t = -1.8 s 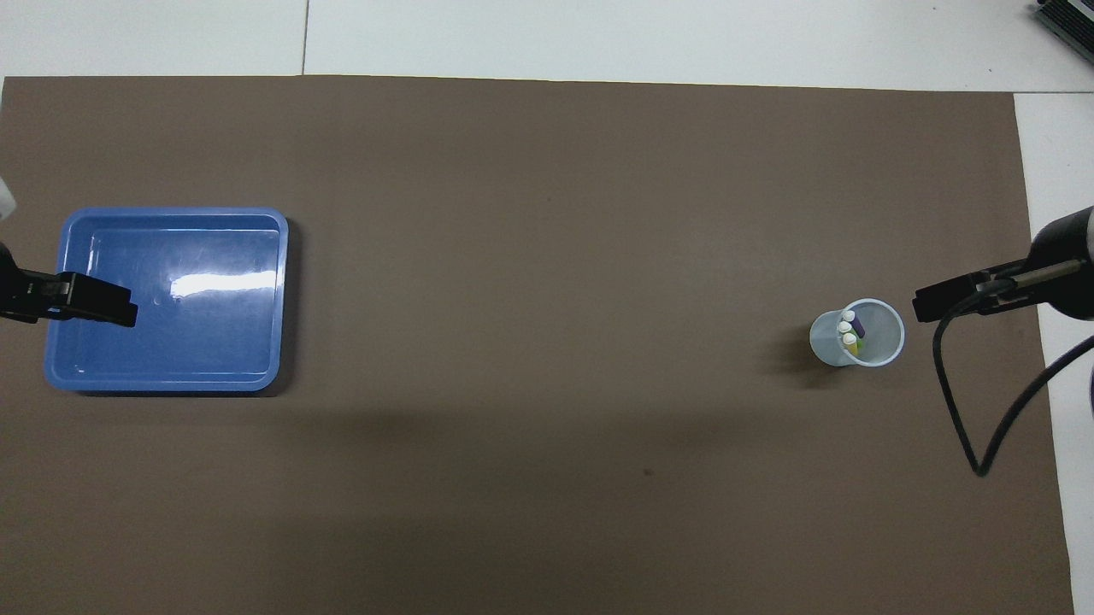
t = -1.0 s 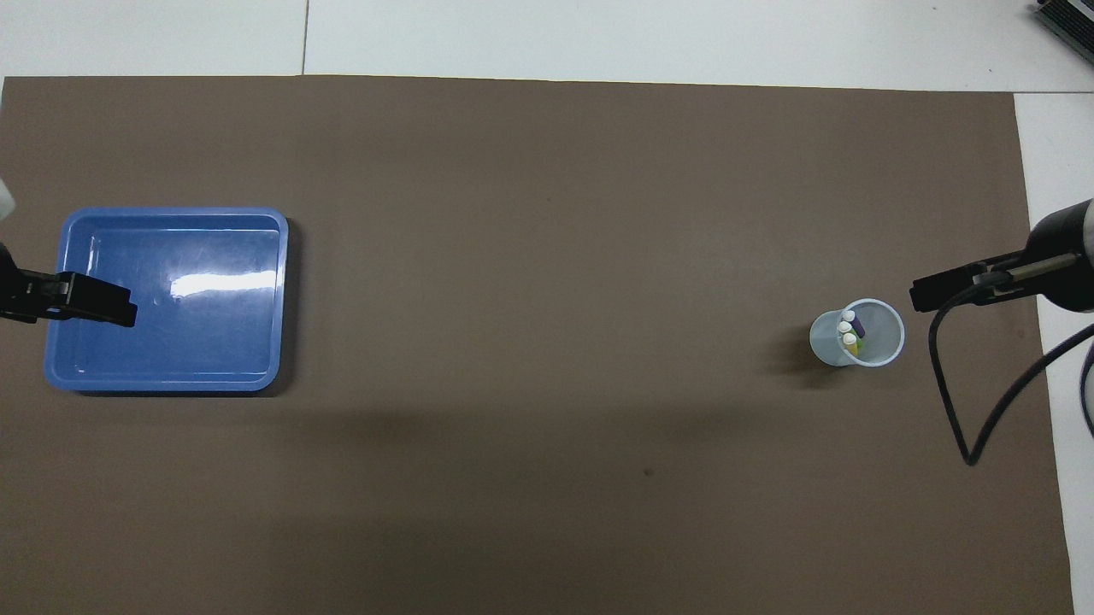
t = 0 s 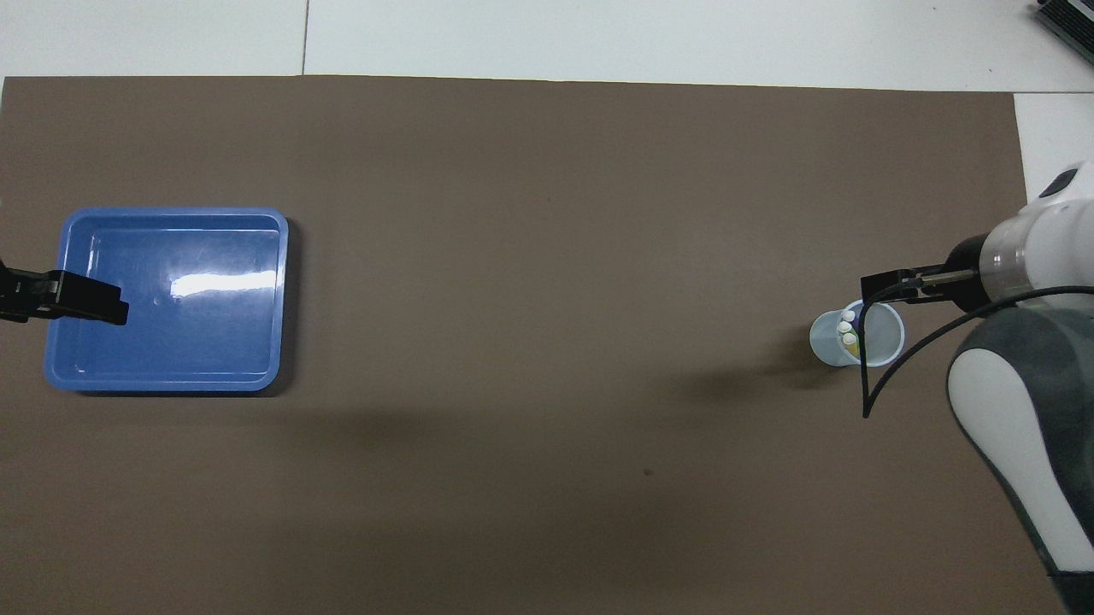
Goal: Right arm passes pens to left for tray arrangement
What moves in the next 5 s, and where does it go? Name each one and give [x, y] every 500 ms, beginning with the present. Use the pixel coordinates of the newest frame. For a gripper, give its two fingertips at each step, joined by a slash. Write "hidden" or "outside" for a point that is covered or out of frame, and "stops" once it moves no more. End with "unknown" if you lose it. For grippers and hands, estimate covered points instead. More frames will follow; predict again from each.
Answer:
yellow pen: [850, 345] hidden [850, 345] [850, 345] [857, 344] [876, 340] [879, 309] [785, 280] [647, 272] [527, 275] [483, 280]
robot's left gripper: [115, 311]/[22, 310] [116, 301]/[22, 299] [119, 300]/[27, 301] [120, 284]/[28, 290] [127, 281]/[35, 287] [137, 291]/[46, 296] [226, 294]/[164, 339] [338, 294]/[293, 349] [388, 266]/[371, 338] [443, 269]/[450, 347] [468, 277]/[482, 355]
robot's right gripper: [943, 291]/[865, 295] [891, 324]/[823, 323] [871, 343]/[823, 342] [869, 341]/[841, 343] [866, 340]/[851, 340] [913, 330]/[898, 333] [930, 301]/[913, 305] [819, 276]/[803, 277] [658, 272]/[644, 265] [536, 281]/[523, 270] [502, 292]/[489, 282]

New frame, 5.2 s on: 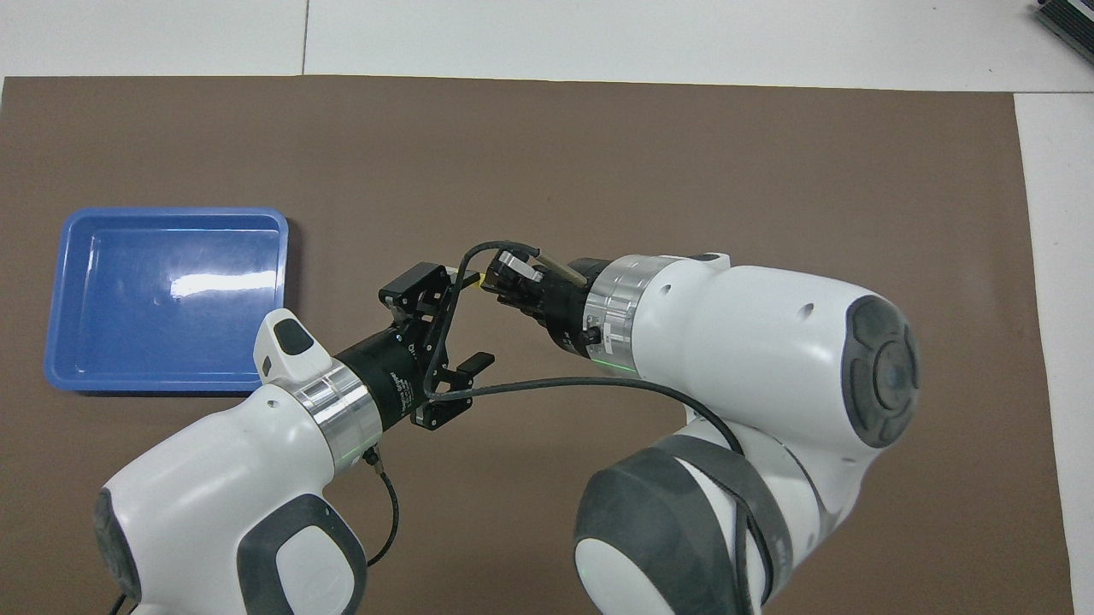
yellow pen: [480, 280] [478, 284] [476, 290] [480, 295] [488, 307] [426, 321] [296, 339] [205, 348] [195, 331] [220, 315] [241, 315]
robot's left gripper: [472, 274]/[486, 349] [477, 268]/[489, 327] [480, 271]/[484, 289] [494, 283]/[497, 297] [500, 293]/[501, 307] [443, 314]/[438, 326] [293, 344]/[281, 351] [203, 355]/[190, 358] [204, 336]/[191, 337] [227, 314]/[215, 315] [249, 320]/[238, 321]
robot's right gripper: [503, 292]/[490, 282] [504, 293]/[491, 283] [508, 294]/[496, 284] [517, 294]/[493, 274] [602, 282]/[543, 233] [759, 271]/[687, 255] [877, 294]/[805, 310] [887, 324]/[835, 331] [866, 330]/[828, 331] [857, 325]/[835, 325] [861, 322]/[846, 323]

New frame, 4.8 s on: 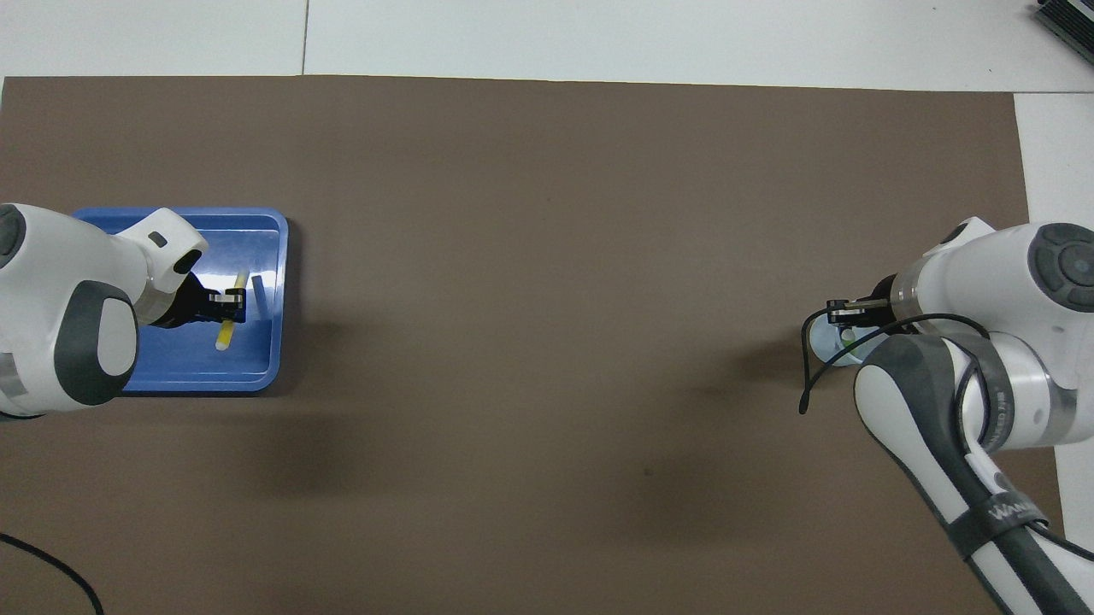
purple pen: hidden [860, 316] [882, 317] [867, 308] [753, 285] [633, 265] [521, 256] [474, 241] [460, 217] stops
robot's left gripper: [240, 313]/[228, 315] [255, 324]/[244, 325] [264, 323]/[235, 326] [266, 316]/[207, 322] [260, 300]/[198, 307] [280, 270]/[217, 294] [301, 220]/[264, 285] [333, 162]/[331, 247] [403, 178]/[406, 263] [434, 172]/[445, 256] [455, 196]/[460, 228]
robot's right gripper: [857, 319]/[841, 319] [873, 314]/[858, 316] [915, 300]/[898, 304] [900, 288]/[881, 294] [784, 282]/[766, 284] [663, 256]/[646, 252] [548, 268]/[533, 261] [503, 244]/[489, 236] [492, 232]/[479, 224] stops

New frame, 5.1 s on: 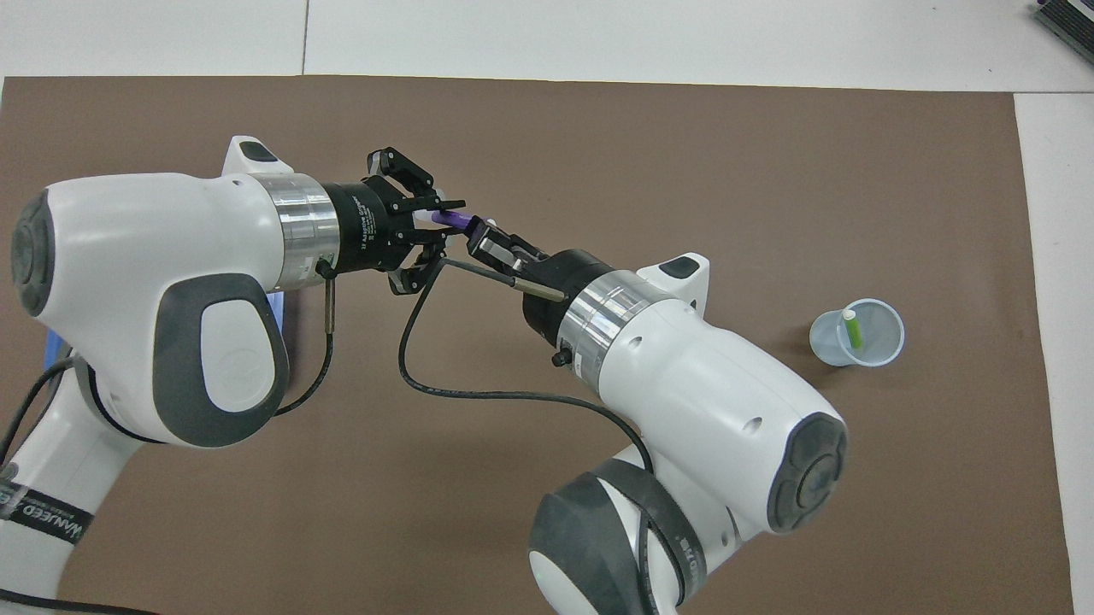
purple pen: [453, 220] [446, 236] [439, 251] [418, 270] [301, 313] [197, 345] [156, 346] [166, 335] [176, 327] [184, 323] [191, 323]
robot's left gripper: [457, 202]/[461, 225] [459, 212]/[462, 229] [461, 218]/[463, 235] [417, 252]/[413, 268] [342, 299]/[332, 310] [197, 331]/[184, 337] [166, 340]/[153, 343] [181, 325]/[168, 327] [192, 318]/[180, 320] [192, 314]/[179, 316] [208, 309]/[153, 317]
robot's right gripper: [487, 235]/[473, 228] [492, 227]/[479, 219] [551, 252]/[499, 219] [680, 283]/[613, 252] [847, 263]/[775, 261] [870, 285]/[810, 305] [855, 306]/[829, 315] [847, 313]/[827, 320] [859, 318]/[841, 326] [860, 319]/[841, 327] [860, 315]/[848, 319]

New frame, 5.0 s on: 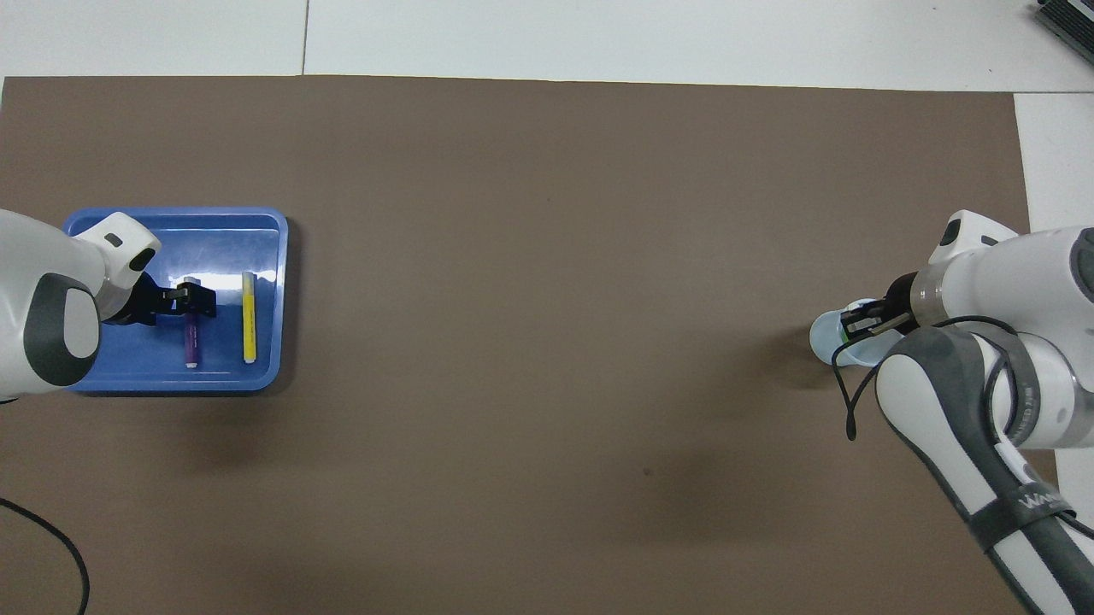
green pen: [853, 331] [884, 318] [898, 280] [793, 233] [648, 202] [518, 214] [469, 230] stops
robot's left gripper: [208, 309]/[154, 317] [200, 292]/[139, 302] [204, 268]/[144, 290] [248, 239]/[195, 288] [266, 177]/[251, 260] [358, 160]/[361, 248] [403, 161]/[413, 249] [414, 160]/[435, 245] [454, 182]/[470, 253] [473, 215]/[476, 232] [473, 215]/[476, 232]
robot's right gripper: [859, 315]/[848, 319] [895, 298]/[882, 303] [930, 251]/[915, 258] [831, 209]/[815, 213] [675, 183]/[659, 178] [561, 205]/[549, 195] [509, 232]/[498, 221] [511, 230]/[500, 220] stops

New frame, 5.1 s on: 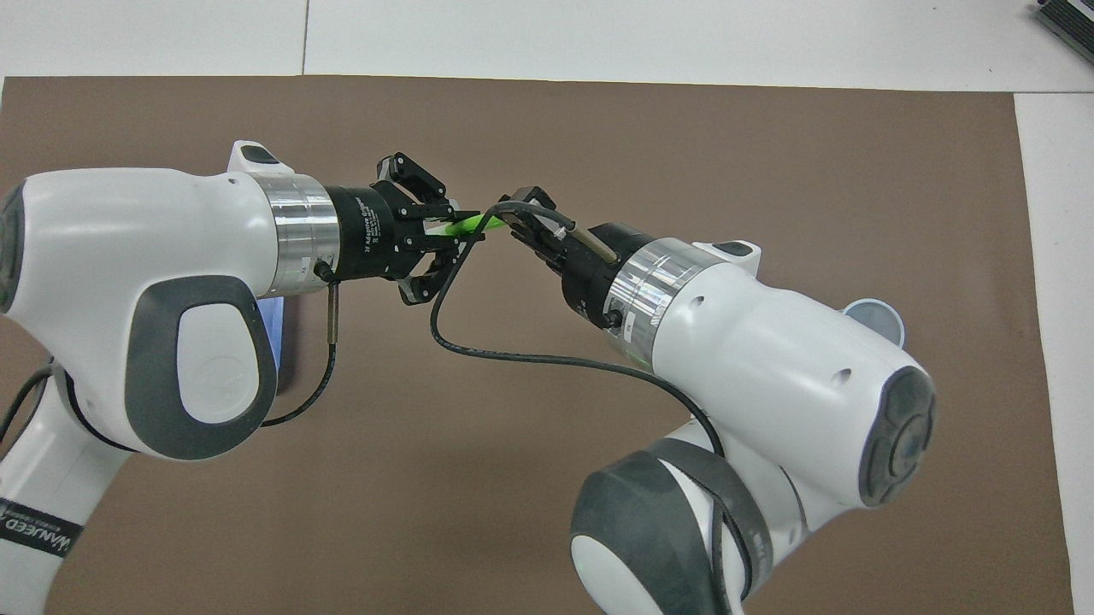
green pen: [467, 226] [433, 243] [318, 297] [171, 342] [110, 340] [115, 331] [120, 329] [125, 326] [125, 325] [106, 325] [86, 325]
robot's left gripper: [472, 215]/[475, 232] [439, 220]/[440, 237] [316, 287]/[307, 300] [171, 328]/[156, 333] [121, 328]/[106, 330] [127, 321]/[114, 322] [149, 316]/[137, 317] [148, 314]/[124, 315] [161, 311]/[100, 313] [143, 297]/[78, 300] [100, 260]/[26, 265]
robot's right gripper: [518, 226]/[500, 207] [601, 224]/[548, 170] [705, 255]/[637, 231] [824, 291]/[746, 288] [882, 310]/[803, 307] [880, 302]/[800, 299] [920, 286]/[837, 287] [906, 292]/[825, 295] [915, 290]/[833, 294] [916, 289]/[834, 293] [926, 288]/[843, 291]

